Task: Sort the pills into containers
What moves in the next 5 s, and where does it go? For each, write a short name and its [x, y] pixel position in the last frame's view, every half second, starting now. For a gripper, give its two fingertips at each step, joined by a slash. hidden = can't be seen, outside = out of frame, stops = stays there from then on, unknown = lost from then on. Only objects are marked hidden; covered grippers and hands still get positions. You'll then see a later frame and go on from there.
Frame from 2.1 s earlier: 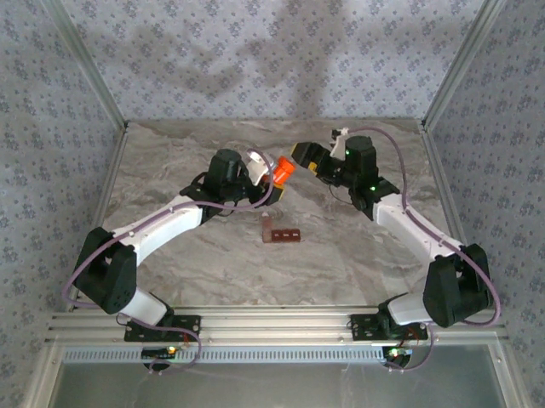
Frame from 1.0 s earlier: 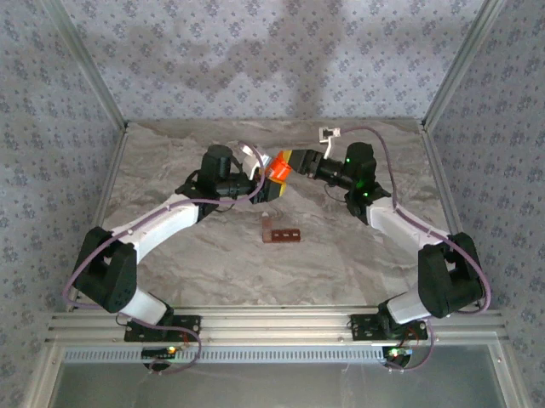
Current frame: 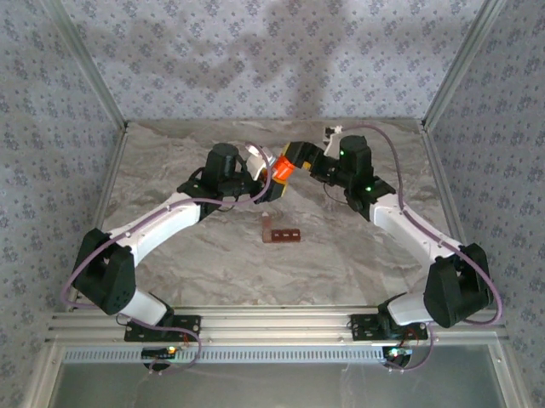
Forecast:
robot's right gripper: [285, 149]/[300, 159] [283, 154]/[294, 161] [286, 152]/[292, 154] [286, 151]/[293, 150] [296, 143]/[311, 153] [284, 150]/[300, 160] [285, 152]/[296, 160] [285, 153]/[293, 156] [290, 147]/[299, 151] [292, 151]/[305, 163] [285, 155]/[293, 162]

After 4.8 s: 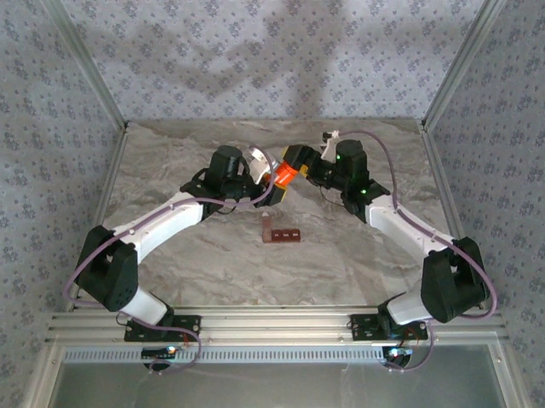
orange pill bottle: [280, 178] [280, 177] [279, 175] [275, 177] [264, 184] [256, 186] [252, 190] [253, 206] [253, 222] [254, 232] [255, 238]
orange bottle cap: [289, 167] [290, 165] [292, 161] hidden hidden hidden hidden hidden hidden hidden [345, 213]
robot's left gripper: [277, 180]/[286, 190] [277, 179]/[286, 189] [279, 179]/[285, 188] [276, 181]/[282, 190] [262, 190]/[271, 198] [252, 192]/[262, 199] [249, 195]/[260, 201] [246, 213]/[257, 219] [249, 227]/[259, 233] [247, 238]/[258, 244] [249, 245]/[260, 251]
robot's right gripper: [283, 153]/[296, 164] [286, 154]/[293, 160] [298, 145]/[303, 145] [312, 155]/[320, 157] [335, 198]/[347, 203] [342, 209]/[355, 216] [331, 200]/[352, 209] [301, 206]/[322, 208] [288, 219]/[309, 216] [287, 222]/[308, 219] [286, 226]/[307, 222]

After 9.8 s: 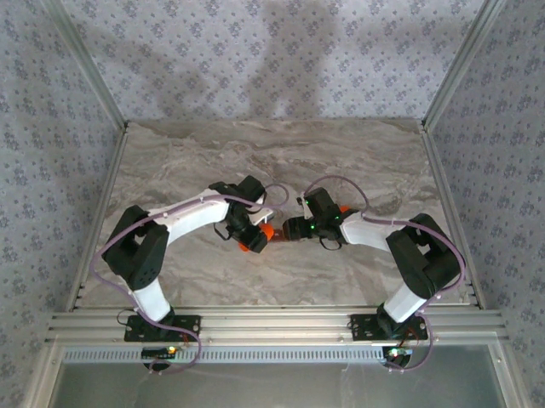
robot's right gripper: [287, 230]/[307, 227] [287, 230]/[307, 227] [287, 230]/[307, 227] [287, 229]/[304, 227] [284, 233]/[299, 231] [283, 240]/[299, 237] [285, 229]/[302, 227] [280, 221]/[297, 220] [276, 222]/[290, 221] [277, 232]/[291, 231] [281, 233]/[299, 230]

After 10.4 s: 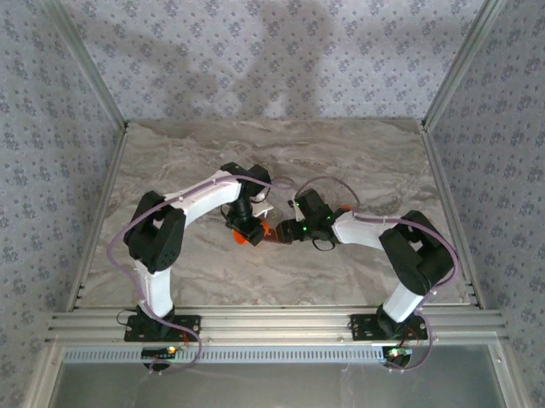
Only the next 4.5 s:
orange pill bottle: [251, 232] [250, 234] [248, 235] [251, 237] [251, 234] [253, 228] [253, 215] [259, 189] [267, 162] [269, 160]
robot's left gripper: [242, 236]/[253, 244] [241, 238]/[252, 246] [240, 240]/[251, 247] [243, 242]/[254, 249] [243, 239]/[254, 246] [244, 233]/[255, 240] [246, 221]/[257, 228] [250, 192]/[262, 201] [263, 161]/[275, 173] [271, 156]/[282, 169]
robot's right gripper: [280, 234]/[298, 231] [280, 234]/[298, 231] [280, 233]/[297, 230] [280, 233]/[297, 230] [280, 233]/[297, 230] [279, 233]/[297, 230] [281, 224]/[300, 222] [305, 199]/[325, 202] [333, 195]/[356, 200] [335, 207]/[357, 210]

